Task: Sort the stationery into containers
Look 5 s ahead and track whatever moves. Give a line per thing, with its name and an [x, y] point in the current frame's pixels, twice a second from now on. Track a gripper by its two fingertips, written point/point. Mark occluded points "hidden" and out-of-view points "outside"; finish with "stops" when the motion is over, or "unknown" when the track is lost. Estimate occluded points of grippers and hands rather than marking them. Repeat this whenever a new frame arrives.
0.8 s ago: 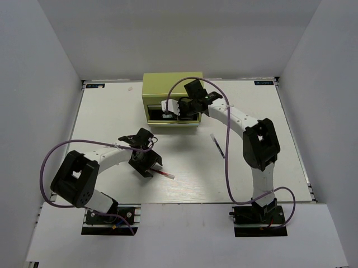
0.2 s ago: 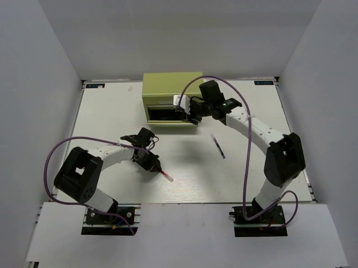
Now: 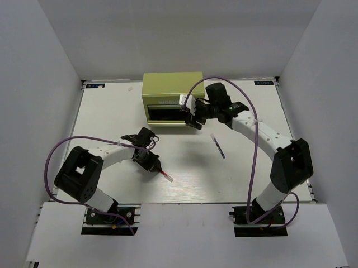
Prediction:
red pen: [163, 173] [170, 144] [177, 120] hidden hidden hidden hidden hidden hidden hidden hidden
dark blue pen: [218, 146] [218, 146] [218, 146] [218, 146] [218, 146] [218, 146] [219, 150] [188, 115] [170, 115] hidden hidden
robot's left gripper: [159, 171]/[160, 169] [164, 144]/[165, 142] [171, 119]/[171, 117] [172, 115]/[172, 111] [172, 116]/[172, 105] [164, 128]/[170, 116] [147, 147]/[157, 135] [144, 157]/[154, 144] [141, 160]/[150, 147] stops
robot's right gripper: [185, 124]/[187, 111] [199, 138]/[204, 122] [210, 142]/[219, 128] [212, 144]/[222, 131] [214, 144]/[224, 135] [214, 143]/[219, 139] [214, 146]/[214, 146] [190, 112]/[190, 111] [170, 115]/[170, 113] [170, 118]/[170, 118] [173, 126]/[173, 126]

